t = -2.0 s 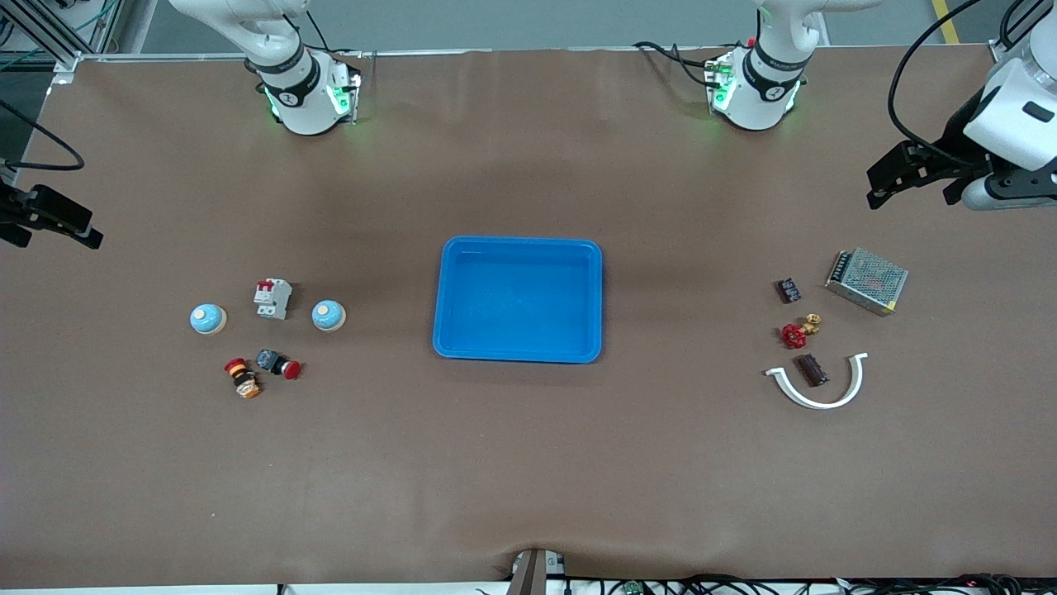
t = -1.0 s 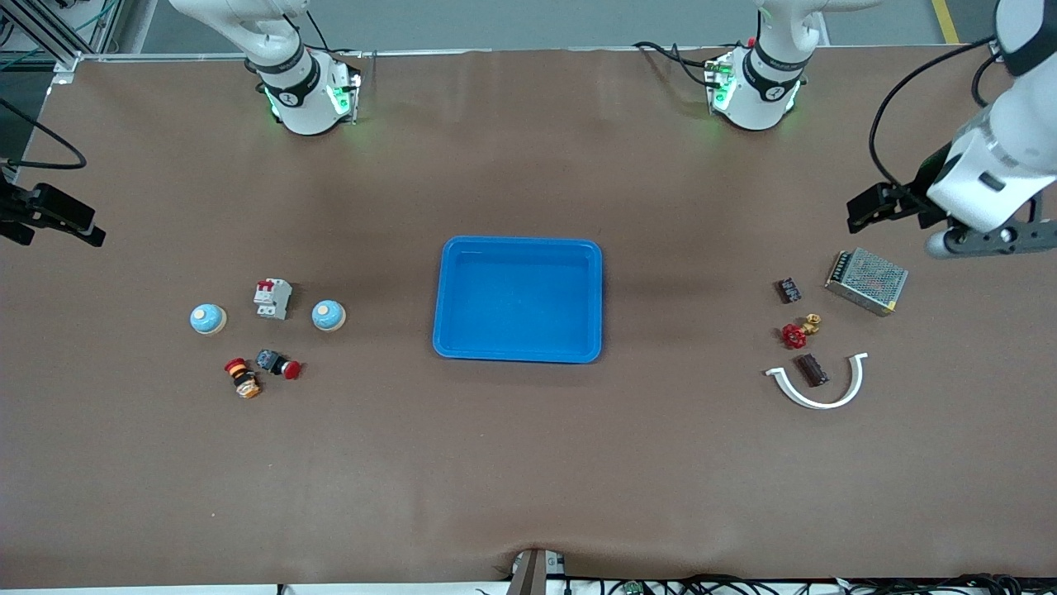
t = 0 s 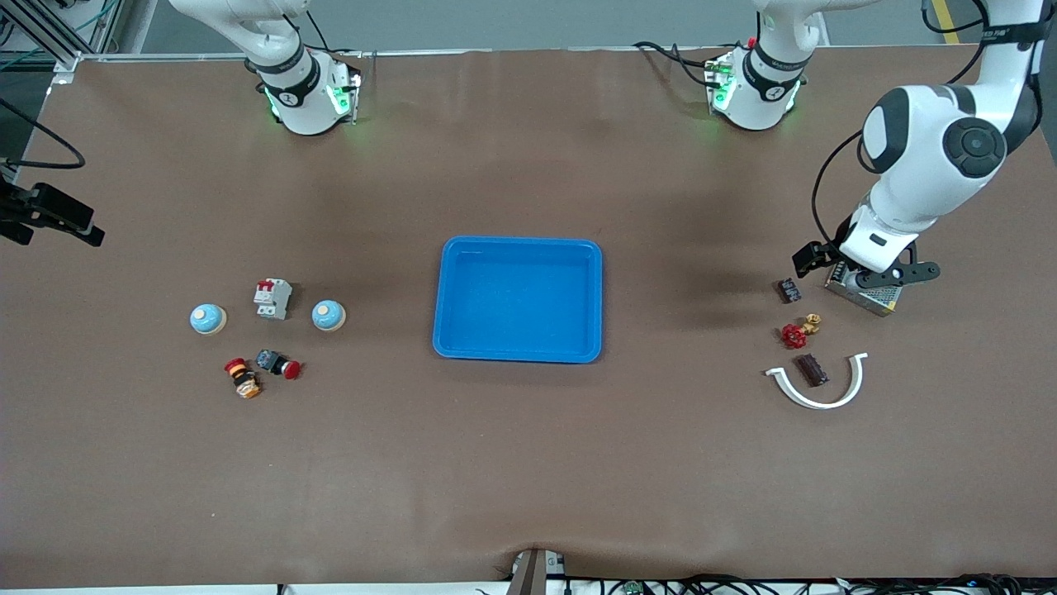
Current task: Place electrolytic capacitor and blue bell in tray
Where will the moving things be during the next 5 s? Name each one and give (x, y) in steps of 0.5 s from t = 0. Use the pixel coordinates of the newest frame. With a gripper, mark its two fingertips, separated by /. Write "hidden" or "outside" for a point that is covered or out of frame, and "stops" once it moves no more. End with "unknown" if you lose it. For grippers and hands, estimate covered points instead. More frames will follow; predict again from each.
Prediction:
short black electrolytic capacitor: (788, 291) (788, 291) (788, 291) (786, 292) (777, 300) (746, 308) (697, 301) (626, 298) (574, 294) stops
robot's left gripper: (800, 275)/(847, 268) (786, 281)/(822, 272) (773, 290)/(802, 281) (775, 293)/(791, 287) (773, 301)/(786, 296) (735, 307)/(749, 303) (691, 300)/(705, 293) (617, 299)/(628, 288) (566, 294)/(575, 281) (562, 288)/(568, 274) (561, 293)/(566, 279)
robot's right gripper: (35, 240)/(101, 241) (49, 237)/(113, 236) (103, 264)/(158, 263) (136, 294)/(184, 283) (141, 313)/(186, 293) (157, 317)/(200, 296) (169, 321)/(210, 301) (178, 328)/(219, 308) (181, 328)/(221, 308) (184, 328)/(223, 309) (192, 327)/(219, 314)

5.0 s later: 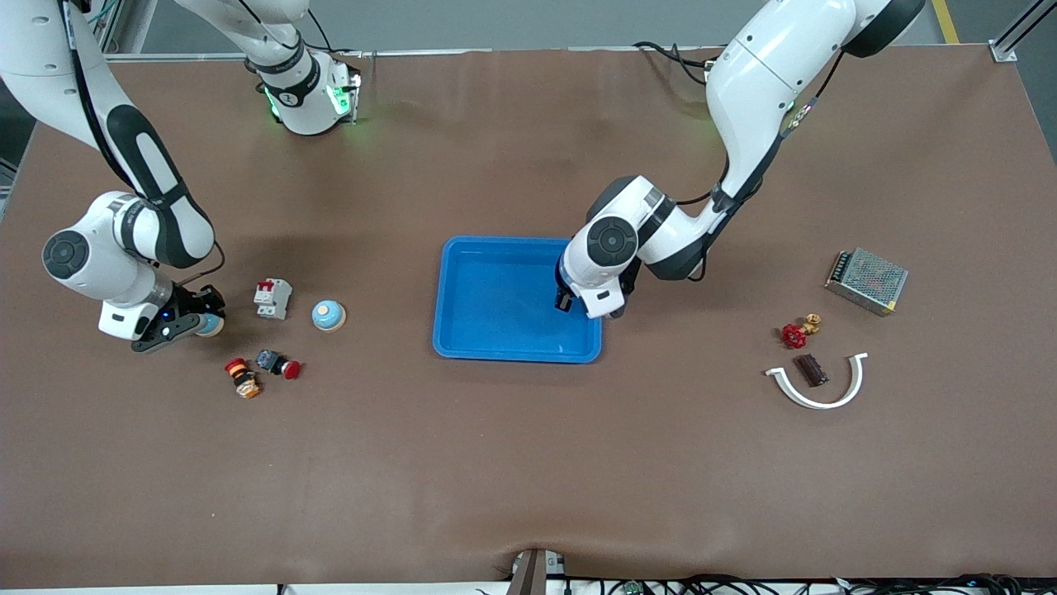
blue bell: (206, 319) (206, 319) (237, 310) (289, 296) (351, 281) (403, 277) (452, 275) (468, 276) (475, 276) stops
robot's left gripper: (561, 293)/(566, 279) (560, 308)/(571, 275) (576, 337)/(588, 294) (631, 350)/(649, 306) (714, 369)/(733, 325) (757, 377)/(780, 335) (791, 378)/(821, 343) (798, 380)/(827, 350) (801, 373)/(827, 351) (806, 372)/(830, 353) (805, 370)/(821, 359)
robot's right gripper: (192, 327)/(219, 314) (193, 328)/(220, 315) (197, 322)/(224, 310) (249, 297)/(280, 293) (340, 276)/(371, 279) (400, 270)/(428, 276) (442, 270)/(470, 276) (456, 271)/(483, 277) (463, 271)/(490, 277) stops

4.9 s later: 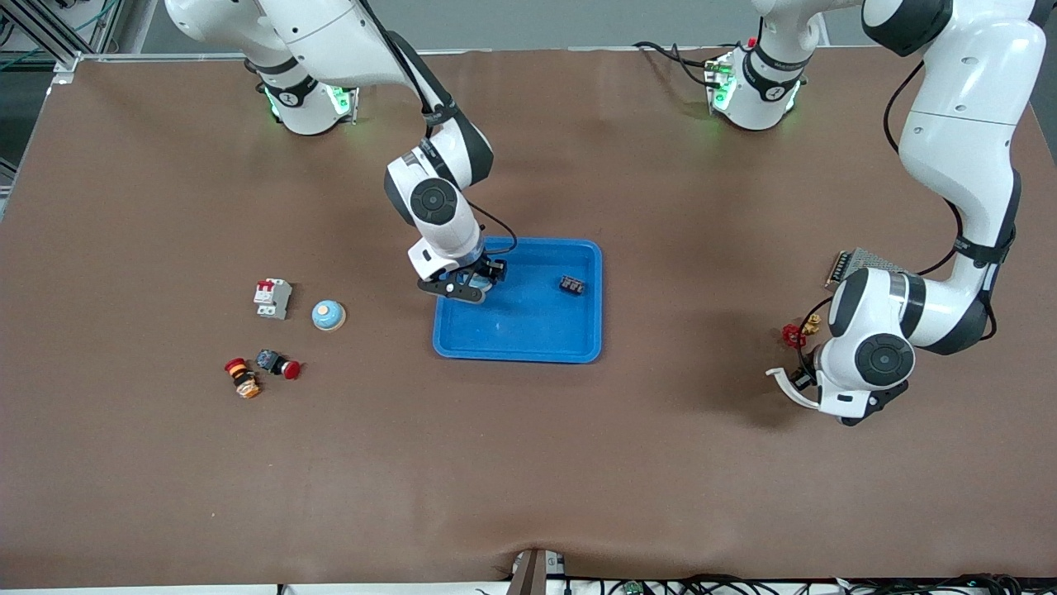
long dark brown electrolytic capacitor: (811, 370) (811, 372) (796, 381) (723, 368) (657, 355) (613, 343) (569, 331) stops
robot's left gripper: (804, 371)/(823, 357) (808, 373)/(822, 364) (794, 379)/(808, 370) (722, 370)/(734, 358) (649, 349)/(659, 336) (583, 339)/(591, 326) (559, 336)/(565, 322) (555, 332)/(562, 318) (549, 351)/(567, 315) (564, 364)/(588, 327) (626, 362)/(662, 326)
robot's right gripper: (465, 273)/(494, 279) (456, 272)/(495, 282) (393, 266)/(439, 271) (326, 277)/(374, 273) (298, 291)/(346, 286) (276, 313)/(322, 311) (288, 315)/(332, 314) (293, 318)/(336, 316) (298, 318)/(340, 316) stops

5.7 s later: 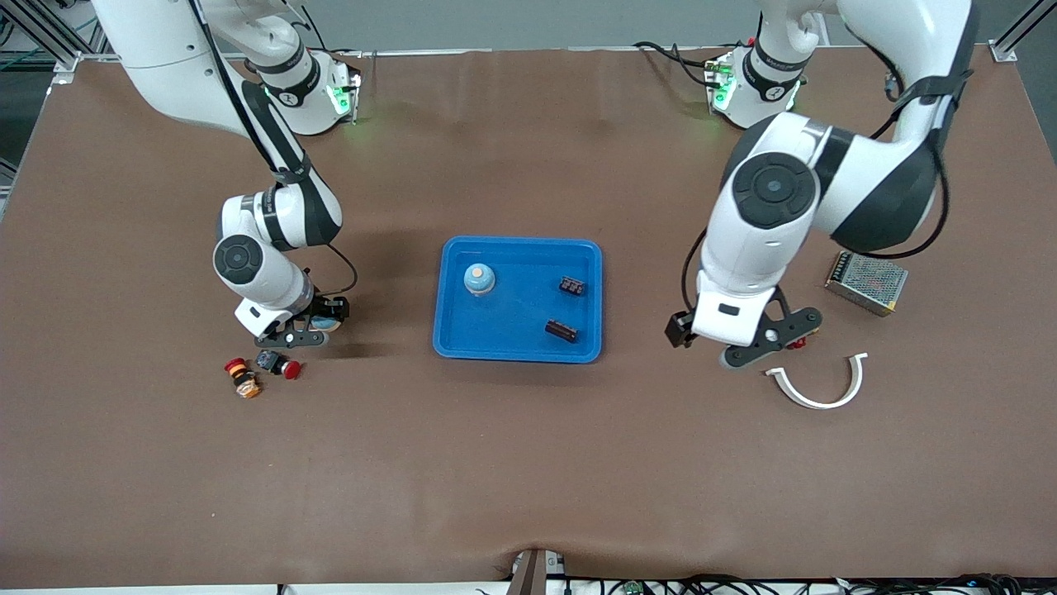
blue bell: (327, 314) (350, 310) (378, 307) (432, 305) (466, 314) stops
robot's left gripper: (687, 342)/(738, 316) (738, 329)/(797, 310) (773, 305)/(837, 289) (837, 267)/(905, 257) (864, 235)/(933, 227) (869, 212)/(938, 206) (871, 200)/(941, 195) (872, 191)/(943, 188) (872, 186)/(943, 185) stops
robot's right gripper: (310, 319)/(340, 317) (319, 313)/(348, 312) (364, 305)/(393, 310) (426, 297)/(455, 307) (453, 310)/(481, 320) (456, 308)/(484, 318) (460, 312)/(488, 322) (458, 311)/(492, 323) (445, 293)/(489, 303) (395, 256)/(444, 260) (300, 233)/(352, 230)

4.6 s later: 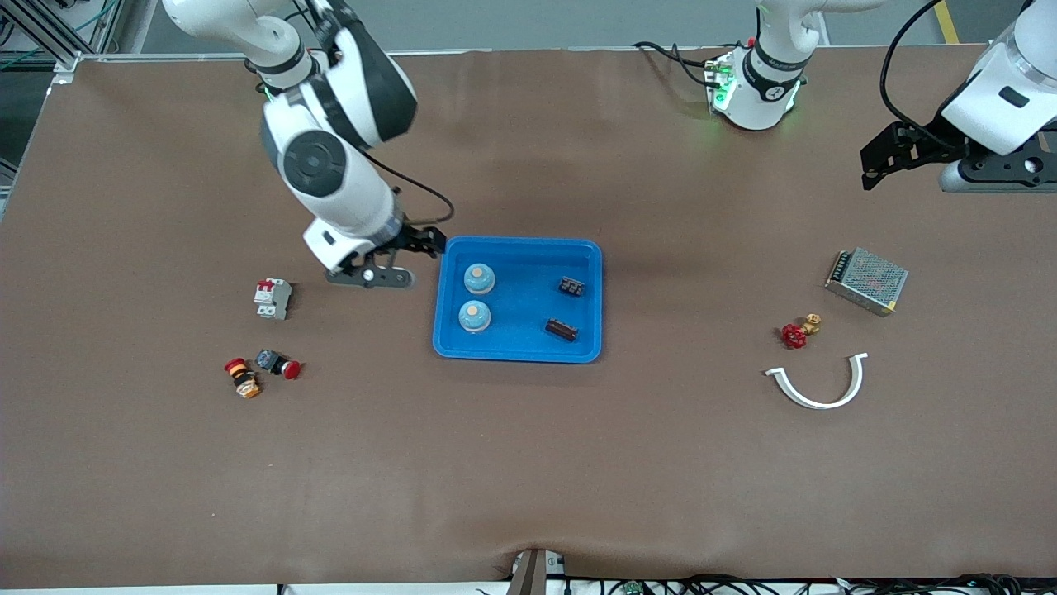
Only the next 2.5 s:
robot's right gripper: (384, 249)/(434, 252) (280, 233)/(333, 228) (157, 249)/(212, 245) (84, 272)/(149, 271) (69, 248)/(135, 249) (46, 225)/(112, 228)

